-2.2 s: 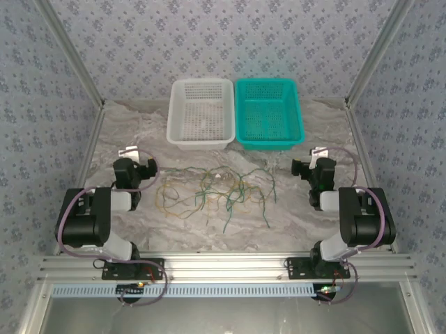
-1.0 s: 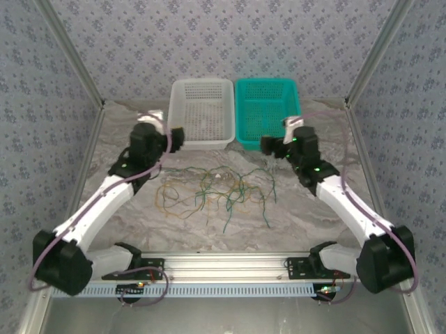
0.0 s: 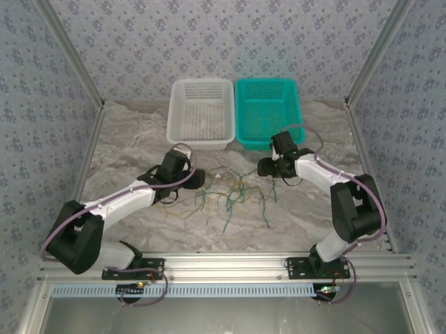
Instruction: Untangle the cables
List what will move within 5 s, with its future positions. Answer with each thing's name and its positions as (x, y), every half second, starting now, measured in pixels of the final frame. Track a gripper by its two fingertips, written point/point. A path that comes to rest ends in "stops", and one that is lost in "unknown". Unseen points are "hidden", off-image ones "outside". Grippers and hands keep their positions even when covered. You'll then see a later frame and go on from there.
green cable: (254, 184) (251, 181) (249, 179) (243, 162) (237, 140) (233, 132) (230, 127) (231, 126) (228, 128) (223, 134) (223, 144)
yellow cable: (242, 186) (243, 185) (243, 183) (239, 169) (237, 146) (233, 137) (232, 132) (235, 130) (232, 131) (227, 137) (227, 148)
robot's left gripper: (183, 173)/(201, 175) (183, 173)/(200, 175) (177, 172)/(196, 174) (174, 161)/(194, 164) (165, 143)/(184, 145) (187, 129)/(197, 137) (208, 137)/(217, 148) (210, 142)/(210, 142) (194, 133)/(195, 134) (200, 141)/(201, 141) (203, 147)/(203, 147)
robot's right gripper: (262, 171)/(277, 172) (267, 177)/(273, 177) (267, 170)/(267, 170) (263, 154)/(264, 154) (261, 128)/(261, 128) (256, 121)/(257, 121) (253, 117)/(254, 117) (261, 116)/(261, 116) (259, 112)/(260, 112) (241, 141)/(253, 136) (237, 154)/(253, 134)

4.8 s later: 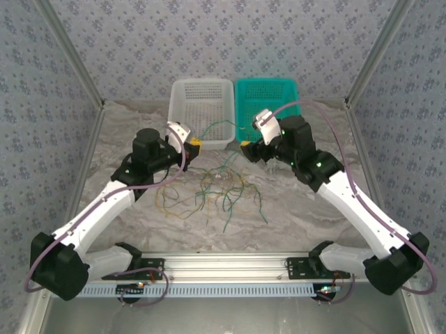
green cable: (222, 141) (224, 150) (227, 153) (229, 156) (231, 157) (229, 165) (226, 170) (227, 159) (218, 166) (216, 167) (213, 169)
yellow cable: (226, 144) (228, 153) (229, 156) (230, 158) (231, 159) (229, 166) (226, 169) (227, 153) (222, 159) (220, 161) (219, 165)
robot's left gripper: (201, 143)/(201, 143) (208, 153)/(208, 153) (211, 156)/(211, 157) (212, 155)/(212, 156) (212, 159)/(213, 159) (214, 164)/(215, 165) (213, 160)/(217, 166) (187, 136)/(198, 145) (193, 121)/(201, 131) (206, 122)/(214, 133) (214, 129)/(214, 129)
robot's right gripper: (244, 143)/(263, 127) (220, 164)/(228, 143) (216, 157)/(217, 150) (217, 149)/(217, 148) (236, 132)/(236, 132) (228, 157)/(236, 140) (227, 149)/(227, 149) (229, 133)/(229, 133) (219, 143)/(220, 142) (216, 145)/(217, 144) (217, 146)/(217, 145)

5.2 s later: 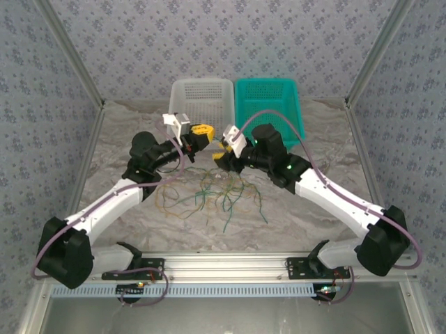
green cable: (211, 170) (210, 171) (205, 172) (204, 170) (211, 158) (224, 122) (218, 86) (193, 83) (186, 100) (192, 113) (198, 119)
yellow cable: (218, 167) (218, 170) (215, 170) (216, 169) (229, 153) (259, 110) (290, 70) (320, 55) (311, 66) (287, 65) (276, 77)
robot's left gripper: (213, 129)/(213, 129) (211, 130)/(211, 130) (211, 131)/(211, 131) (210, 130)/(210, 131) (190, 127)/(190, 127) (171, 112)/(171, 112) (137, 62)/(138, 62) (133, 62)/(133, 61) (151, 68)/(152, 68) (175, 86)/(176, 86) (193, 94)/(193, 94)
robot's right gripper: (213, 156)/(220, 146) (218, 164)/(229, 142) (214, 150)/(219, 139) (216, 144)/(217, 143) (237, 142)/(237, 141) (269, 102)/(269, 102) (323, 41)/(324, 41) (338, 21)/(339, 21) (325, 17)/(326, 17) outside outside

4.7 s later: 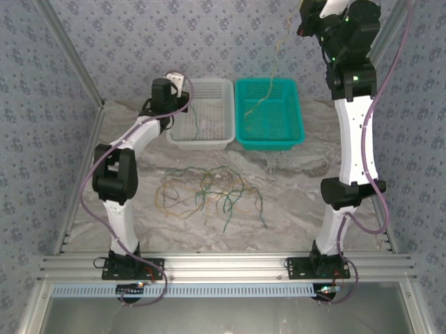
green cable: (193, 118) (202, 121) (212, 121) (216, 120) stops
yellow cable: (275, 64) (277, 86) (270, 107) (265, 117) (265, 120) stops
green cable: (246, 202) (246, 202) (246, 202) (246, 202) (246, 202) (246, 202) (246, 202) (246, 202) (249, 201) (252, 188) (249, 151)
yellow cable: (241, 197) (241, 197) (241, 197) (241, 197) (241, 197) (241, 197) (241, 197) (241, 197) (244, 196) (248, 184) (246, 152)
robot's left gripper: (184, 93)/(185, 93) (195, 95)/(195, 95) (197, 105)/(200, 105) (182, 90)/(198, 91) (179, 133)/(195, 136) (172, 154)/(188, 155) (197, 168)/(210, 171) (200, 176)/(212, 180) (198, 176)/(210, 179) (194, 168)/(207, 172) (182, 149)/(195, 152)
robot's right gripper: outside (295, 7)/(295, 7) (273, 66)/(273, 66) (271, 85)/(272, 85) (263, 112)/(270, 112) (266, 97)/(287, 98) (252, 166)/(267, 164) (255, 199)/(267, 196) (263, 210)/(265, 210) (268, 191)/(269, 191) (268, 159)/(268, 159)

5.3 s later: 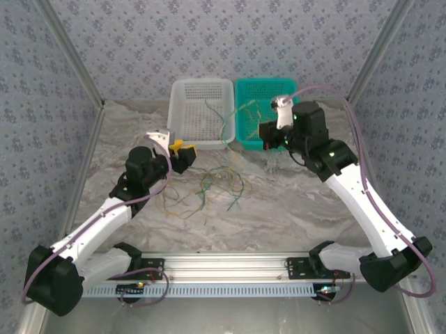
green cable: (241, 125) (235, 118) (229, 111) (225, 108) (224, 112) (223, 117) (224, 123) (227, 132) (229, 138) (230, 142) (231, 147)
yellow cable: (240, 127) (235, 122) (229, 116) (224, 114) (223, 119) (221, 123) (220, 128) (220, 135) (220, 139) (220, 141) (220, 144)
robot's left gripper: (182, 142)/(194, 145) (185, 125)/(194, 131) (199, 128)/(210, 137) (217, 118)/(227, 130) (224, 122)/(225, 123) (220, 117)/(220, 117) (218, 115)/(218, 116) (218, 118)/(219, 118) (224, 127)/(225, 127) (225, 132)/(226, 132) (215, 138)/(215, 139)
robot's right gripper: (260, 127)/(260, 126) (255, 98)/(255, 98) (248, 103)/(248, 103) (235, 113)/(235, 113) (232, 117)/(232, 117) (223, 120)/(231, 119) (224, 129)/(234, 126) (245, 121)/(258, 118) (221, 126)/(227, 117) (211, 125)/(213, 122) (228, 118)/(229, 118)

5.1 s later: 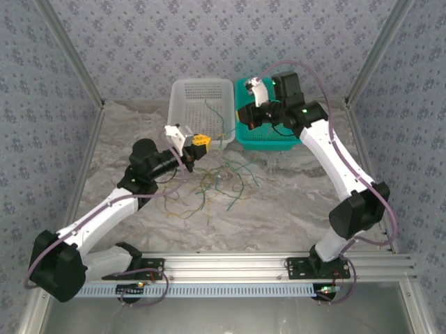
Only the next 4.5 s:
green cable: (231, 148) (255, 143) (280, 138) (292, 140) (296, 145) (301, 147) (302, 145) (282, 135) (251, 129) (220, 123)
yellow cable: (220, 145) (205, 133) (190, 122) (212, 100) (256, 85) (281, 101) (273, 126) (269, 127) stops
robot's left gripper: (209, 139)/(210, 139) (179, 135)/(180, 136) (165, 129)/(166, 129) (200, 99)/(200, 99) (248, 80)/(249, 80) (269, 99)/(272, 100) (256, 104)/(270, 109) (195, 105)/(219, 114) (143, 165)/(168, 167) (147, 165)/(172, 166)
robot's right gripper: (237, 114)/(238, 114) (288, 101)/(289, 101) (332, 96)/(333, 96) (339, 103)/(340, 103) (342, 113)/(342, 113) (344, 114)/(344, 114) (340, 112)/(341, 113) (303, 86)/(304, 86) (241, 55)/(242, 55) (220, 78)/(221, 78)

